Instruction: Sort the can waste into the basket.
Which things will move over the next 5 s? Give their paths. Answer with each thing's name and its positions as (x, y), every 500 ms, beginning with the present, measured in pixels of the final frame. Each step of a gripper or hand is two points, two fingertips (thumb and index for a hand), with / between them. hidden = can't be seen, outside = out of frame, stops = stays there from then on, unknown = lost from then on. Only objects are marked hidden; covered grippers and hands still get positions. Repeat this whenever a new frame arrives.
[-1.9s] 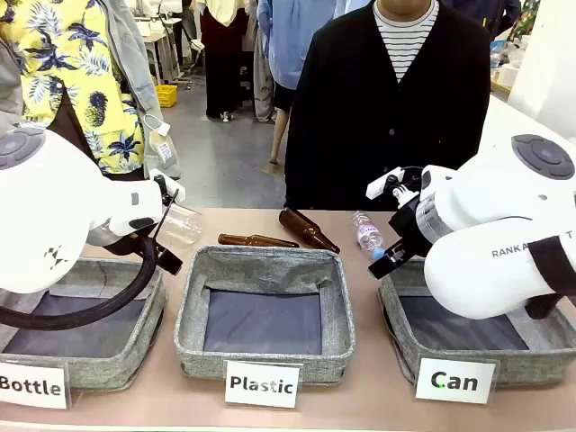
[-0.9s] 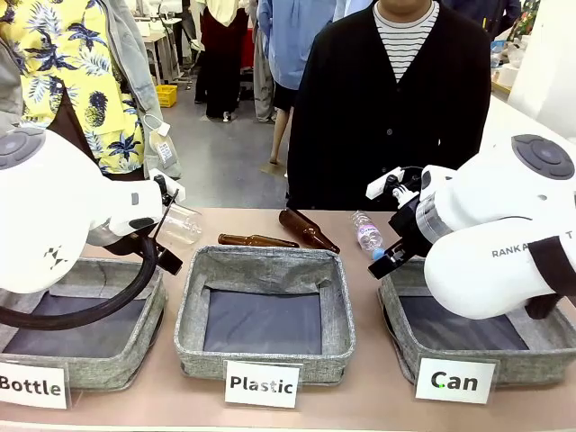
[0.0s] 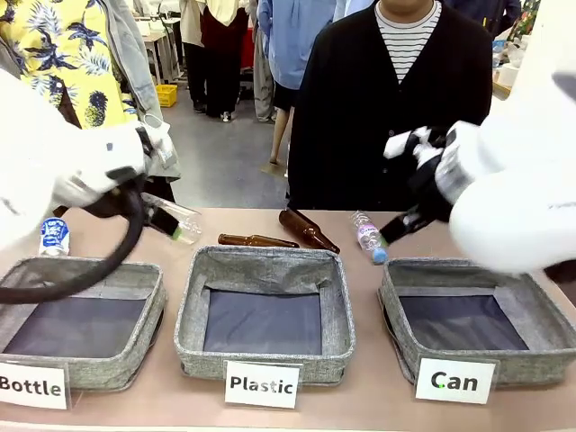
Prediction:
small water bottle with pink label and blue cap: (368, 236) (368, 236) (368, 236) (368, 236) (368, 236) (368, 236) (369, 232) (360, 240) (334, 265) (309, 290) (298, 320)
person's hand: outside outside outside (337, 175)/(339, 182) (349, 172)/(351, 179) (383, 213)/(382, 227) (383, 220)/(381, 231) (375, 233)/(369, 244) (354, 259)/(341, 268) (333, 284)/(313, 293) (337, 272)/(314, 285)
robot's left gripper: (177, 235)/(141, 219) (107, 190)/(69, 184) (105, 195)/(71, 189) outside outside outside outside stops
robot's right gripper: (421, 224)/(384, 239) (507, 164)/(456, 171) (509, 171)/(458, 180) outside outside outside outside outside outside outside outside/(560, 196)

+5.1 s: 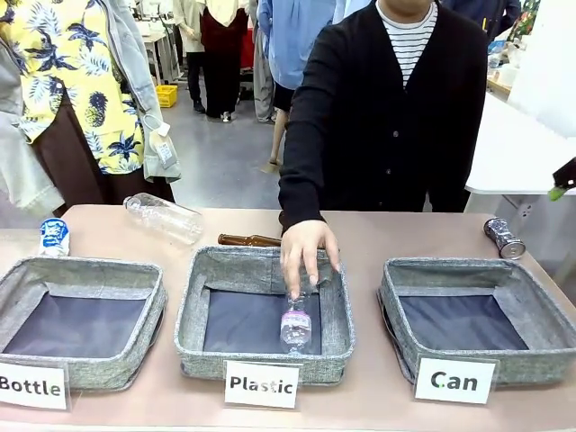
black Pepsi can: (504, 238) (504, 238) (504, 238) (504, 238) (504, 238) (508, 238) (511, 239) (513, 233) (534, 206) (565, 198) (562, 258)
brown glass bottle: (307, 230) (307, 230) (307, 230) (307, 230) (307, 230) (307, 230) (307, 230) (307, 230) (307, 230) (304, 224) (288, 193)
person's hand: (338, 270)/(314, 283) (351, 161)/(349, 170) (347, 176)/(347, 181) (332, 201)/(337, 207) outside outside outside (331, 192)/(327, 199) (321, 219)/(305, 231) (314, 218)/(300, 233) (301, 185)/(282, 203)
robot's right gripper: outside/(549, 200) (551, 216)/(512, 218) (548, 219)/(509, 221) (536, 223)/(499, 224) (533, 229)/(497, 229) (516, 238)/(508, 238) (516, 240)/(504, 240) (515, 239)/(504, 239) (547, 197)/(536, 198) outside outside

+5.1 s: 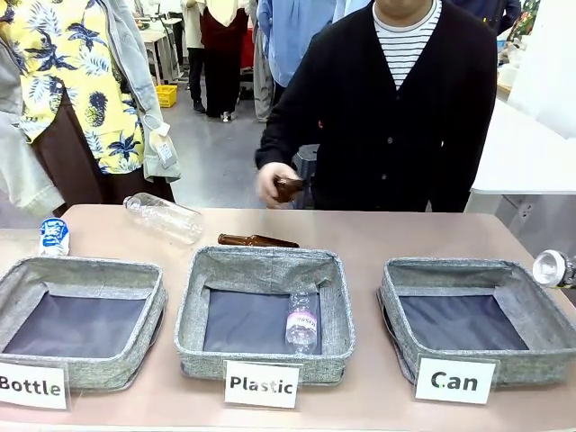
black Pepsi can: (562, 270) (536, 293) (488, 307) (461, 318) stops
brown glass bottle: (285, 187) (151, 239) (135, 288) (122, 317) (113, 317) (110, 316) (113, 316) stops
person's hand: (298, 178)/(278, 197) (170, 254)/(135, 250) (154, 282)/(121, 285) (145, 288)/(117, 297) (195, 218)/(180, 227) (292, 177)/(290, 184) outside outside outside outside (325, 181)/(323, 188)
robot's left gripper: outside outside outside outside outside outside outside outside outside (43, 169)/(2, 196) outside
robot's right gripper: outside (548, 252)/outside (531, 240)/(564, 261) (535, 235)/(561, 250) outside/(571, 209) outside outside stops

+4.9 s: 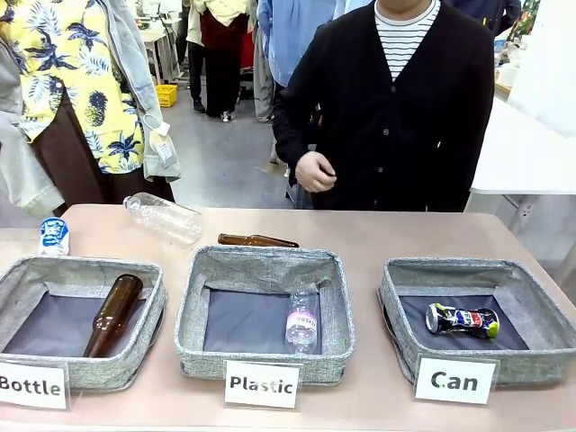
brown glass bottle: (114, 316) (114, 316) (114, 316) (114, 316) (114, 316) (114, 316) (114, 316) (103, 315) (74, 314) stops
brown glass bottle: (259, 243) (259, 243) (259, 243) (260, 243) (256, 187) (165, 217) (122, 265) (123, 306) stops
person's hand: (334, 174)/(335, 180) (287, 208)/(276, 219) (272, 239)/(261, 247) (271, 238)/(260, 247) (262, 173)/(246, 199) (186, 215)/(149, 217) (149, 264)/(105, 259) (146, 296)/(108, 297) (150, 253)/(136, 256) (225, 194)/(216, 198) (302, 182)/(301, 188)
robot's left gripper: outside (7, 176)/outside (18, 170)/outside (44, 182)/outside (50, 204)/(5, 218) (49, 215)/(3, 225) (61, 227)/(16, 236) outside outside outside (18, 192)/outside

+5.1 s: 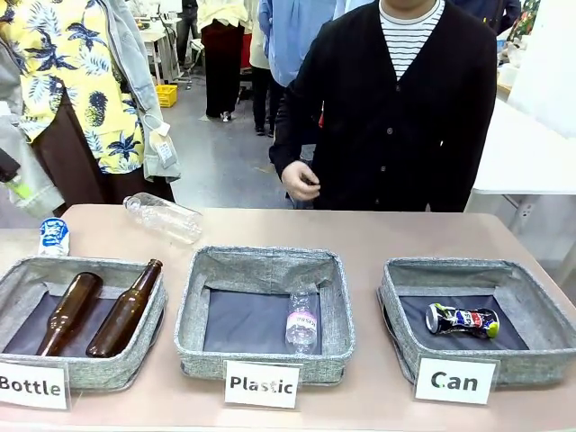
blue and white can: (54, 239) (54, 239) (54, 239) (54, 239) (54, 239) (54, 239) (52, 239) (49, 239) hidden hidden (16, 185)
large clear plastic bottle: (164, 218) (164, 218) (164, 218) (164, 218) (164, 218) (164, 218) (164, 218) (170, 214) (198, 197) (230, 211) (251, 255)
person's hand: (318, 182)/(318, 189) outside outside outside outside (251, 190)/(234, 197) (199, 211)/(167, 217) (199, 211)/(164, 222) (230, 193)/(192, 196) (263, 199)/(228, 208) (286, 233)/(256, 259)
robot's left gripper: (27, 198)/outside (45, 212)/(3, 221) (61, 222)/(18, 232) (67, 220)/(24, 231) (73, 229)/(32, 238) (75, 239)/(33, 247) (60, 247)/(54, 248) (55, 232)/(38, 236) outside outside (31, 196)/(30, 190)

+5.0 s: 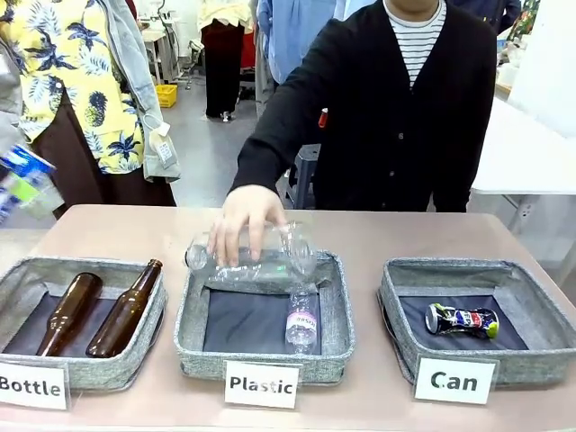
blue and white can: (16, 185) (13, 199) (3, 192) (0, 199) (146, 183) (260, 198) (305, 223) (377, 214) (508, 235) (520, 256) (505, 317)
large clear plastic bottle: (251, 255) (256, 292) (254, 316) stops
person's hand: (286, 233)/(256, 259) (292, 269)/(247, 284) (297, 239)/(262, 254) (335, 161)/(330, 169) outside outside outside outside outside outside outside
robot's left gripper: (31, 196)/(30, 190) (20, 211)/(26, 202) (12, 205)/(18, 197) (17, 207)/(13, 202) (138, 172)/(139, 164) (316, 224)/(309, 208) (325, 234)/(318, 218) (424, 188)/(412, 171) (529, 263)/(518, 243) (562, 266)/(539, 222) (557, 265)/(538, 222)

